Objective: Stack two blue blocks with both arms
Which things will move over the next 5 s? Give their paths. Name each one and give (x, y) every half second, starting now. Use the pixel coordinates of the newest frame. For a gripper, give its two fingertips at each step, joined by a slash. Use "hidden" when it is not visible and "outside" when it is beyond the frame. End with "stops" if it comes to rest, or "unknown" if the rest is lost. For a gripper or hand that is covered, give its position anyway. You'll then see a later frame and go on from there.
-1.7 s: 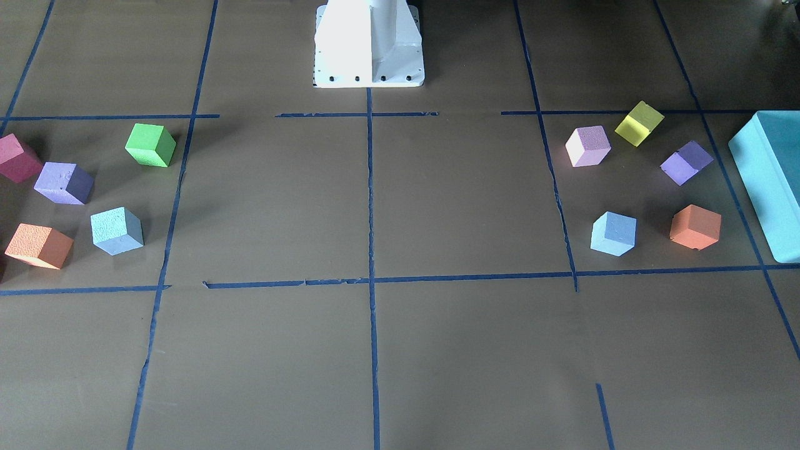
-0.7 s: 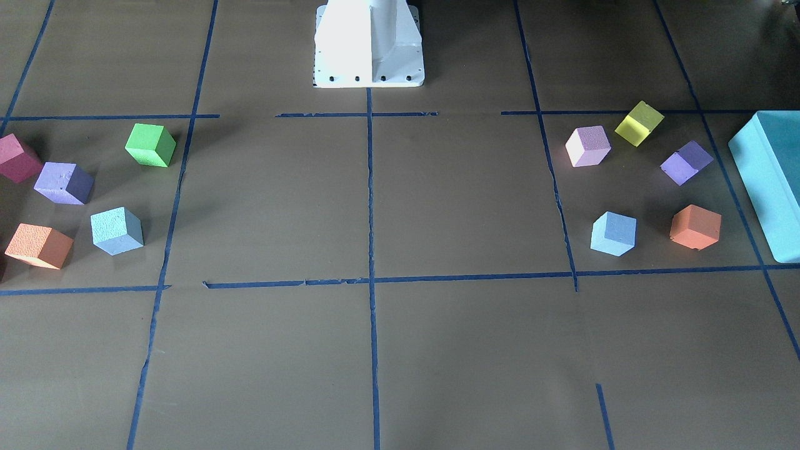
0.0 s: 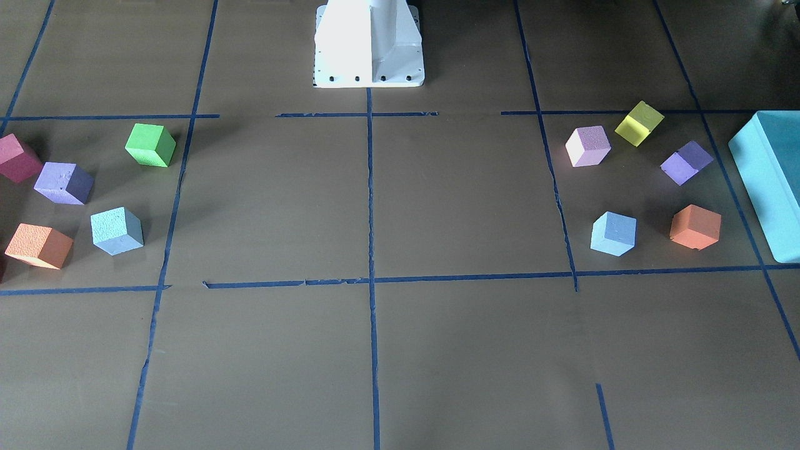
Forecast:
light blue block: (116, 230) (116, 230) (116, 230) (116, 230) (117, 230) (117, 230) (118, 230) (123, 233) (165, 235) (265, 223) (337, 214)
robot's right gripper: outside outside outside (62, 223)/(8, 233) (106, 220)/(56, 231) (132, 221)/(84, 232) (141, 223)/(95, 234) (137, 228)/(107, 236) (174, 234)/(142, 242) (285, 216)/(255, 219) (366, 211)/(338, 212)

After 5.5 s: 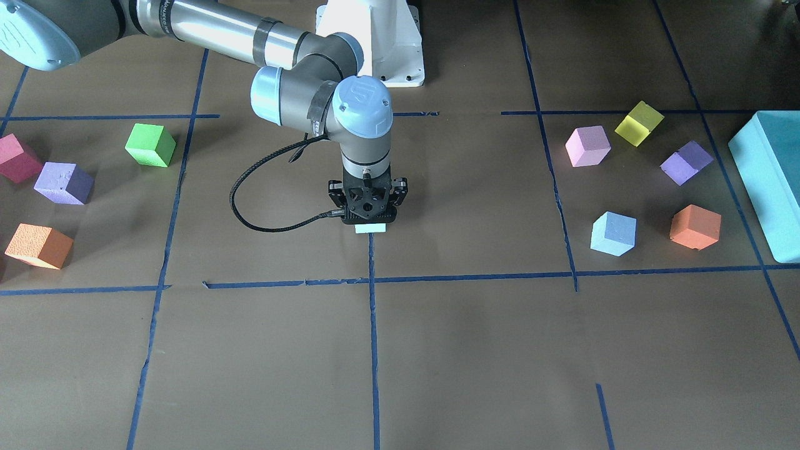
light blue block: (614, 234) (614, 234) (614, 234) (614, 234) (614, 234) (614, 234) (614, 234) (614, 234) (613, 234) (610, 233) (591, 223)
robot's left gripper: outside outside outside outside outside/(778, 169) (736, 206)/(684, 188) (662, 226)/(615, 213) (651, 233)/(607, 222) (632, 228)/(590, 218) (624, 234)/(584, 224) (611, 235)/(587, 229)
robot's right gripper: (384, 212)/(357, 214) (388, 212)/(356, 212) (397, 206)/(352, 208) (382, 166)/(328, 168) (304, 155)/(242, 159) (176, 172)/(109, 180) (63, 180)/outside outside outside outside outside

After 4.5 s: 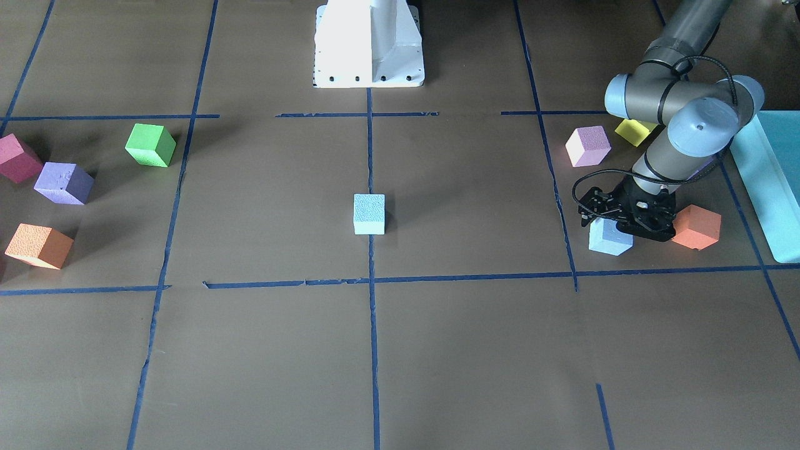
light blue block: (611, 234) (592, 224) (573, 214) (482, 201) (426, 197) (402, 198) (378, 198) (368, 199) stops
robot's left gripper: (624, 234)/(584, 224) (612, 235)/(587, 229) (590, 216)/(564, 211) (497, 196)/(469, 193) (407, 193)/(379, 193) (393, 196)/(366, 195) (385, 202)/(359, 201) (381, 201)/(355, 200) (389, 197)/(345, 195) (389, 190)/(342, 188) (446, 160)/(394, 157)

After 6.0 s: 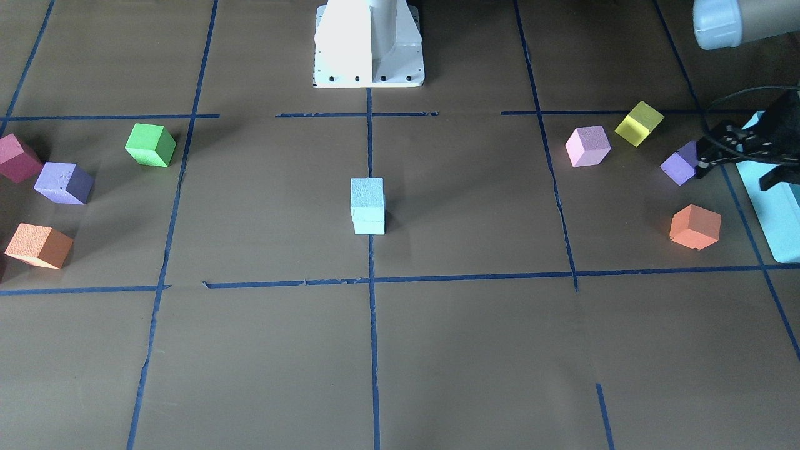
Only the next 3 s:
robot's left gripper: (757, 187)/(697, 176) outside outside outside stops

